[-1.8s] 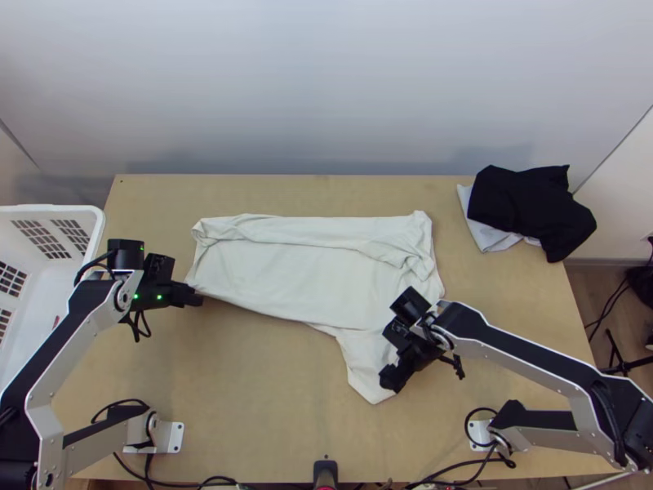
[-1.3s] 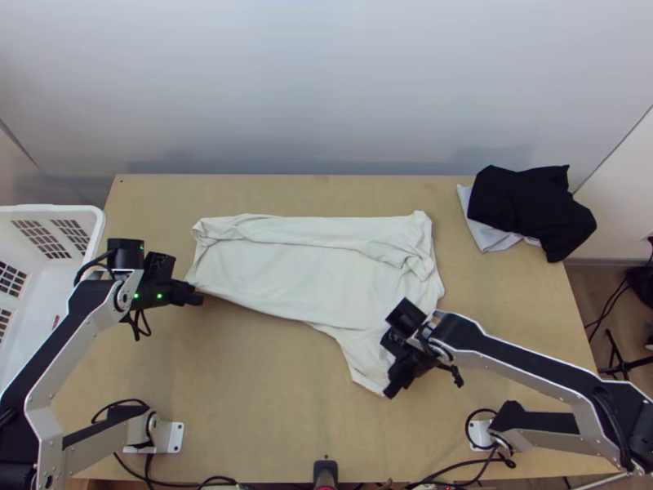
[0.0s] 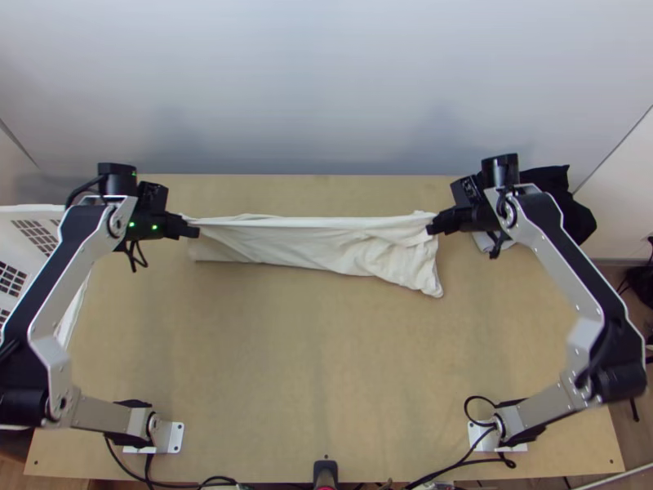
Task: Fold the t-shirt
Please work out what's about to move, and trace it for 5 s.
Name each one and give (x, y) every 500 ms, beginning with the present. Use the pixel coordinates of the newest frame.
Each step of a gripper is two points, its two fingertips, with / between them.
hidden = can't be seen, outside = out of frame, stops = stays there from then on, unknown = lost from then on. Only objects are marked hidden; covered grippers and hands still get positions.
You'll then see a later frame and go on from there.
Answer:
white t-shirt: (325, 247) (324, 247) (324, 246) (324, 246) (324, 246) (324, 246) (329, 245) (332, 239) (346, 237) (359, 241) (371, 246)
robot's left gripper: (184, 224)/(184, 224) (195, 222)/(195, 222) (197, 213)/(207, 215) (177, 213)/(208, 214) (187, 239)/(211, 232) (204, 234)/(226, 224) (233, 228)/(235, 227) (246, 206)/(248, 206) (293, 195)/(296, 195) (349, 208)/(351, 208) (386, 209)/(401, 217)
robot's right gripper: (435, 220)/(436, 220) (432, 221)/(433, 221) (419, 234)/(438, 227) (421, 226)/(452, 217) (431, 222)/(465, 214) (435, 229)/(470, 221) (434, 239)/(469, 233) (429, 257)/(462, 251) (435, 269)/(469, 265) (443, 279)/(477, 277) (445, 283)/(479, 282)

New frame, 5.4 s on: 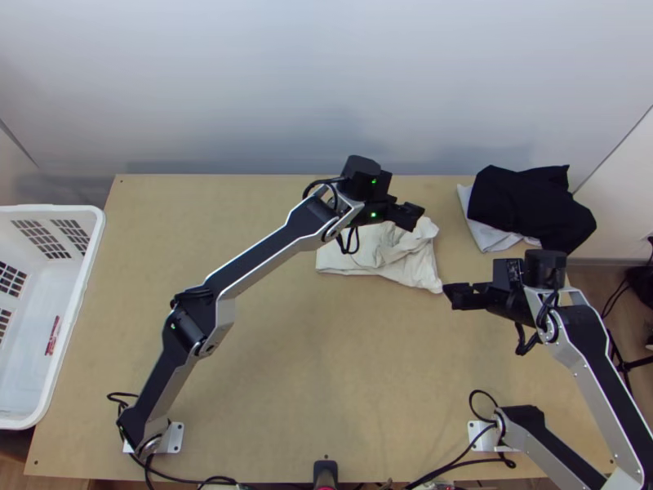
robot's left gripper: (397, 197)/(427, 209) (354, 209)/(367, 214) (359, 222)/(359, 222) (387, 232)/(387, 232) (415, 229)/(415, 229) (437, 252)/(437, 252) (422, 214)/(422, 214) (402, 220)/(402, 220) (422, 248)/(422, 248) (430, 261)/(430, 261) (423, 214)/(443, 227)

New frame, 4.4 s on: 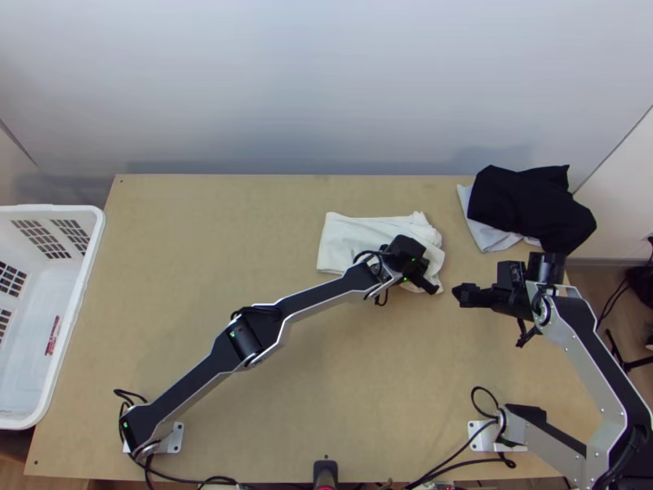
white t-shirt: (383, 250) (383, 250) (383, 250) (383, 250) (381, 249) (393, 226) (424, 194) (485, 148) (530, 161) (542, 188) (538, 194)
robot's left gripper: (431, 262)/(431, 262) (428, 226)/(440, 234) (386, 194)/(417, 216) (314, 178)/(348, 198) (250, 173)/(289, 188) (206, 190)/(245, 202) (177, 207)/(217, 218) (173, 219)/(213, 229) (176, 224)/(214, 235) (184, 229)/(222, 242) (188, 232)/(226, 244)
robot's right gripper: (452, 289)/(483, 291) (452, 283)/(481, 288) (445, 281)/(472, 290) (418, 265)/(442, 274) (398, 256)/(422, 263) (405, 240)/(409, 240) (430, 177)/(434, 178) (492, 129)/(496, 131) (553, 157)/(556, 160) (563, 206)/(567, 209) (536, 211)/(560, 226)

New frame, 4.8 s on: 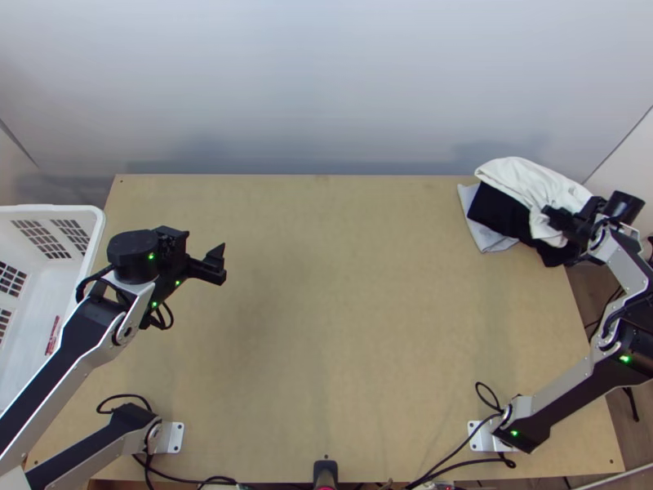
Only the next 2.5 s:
robot's left gripper: (188, 231)/(226, 244) (186, 233)/(224, 246) (172, 233)/(211, 243) (142, 250)/(182, 253) (139, 270)/(178, 272) (149, 292)/(186, 296)
robot's right gripper: (550, 216)/(557, 220) (538, 204)/(566, 220) (513, 225)/(546, 236) (452, 264)/(489, 257) (442, 273)/(480, 262) (450, 287)/(490, 275)

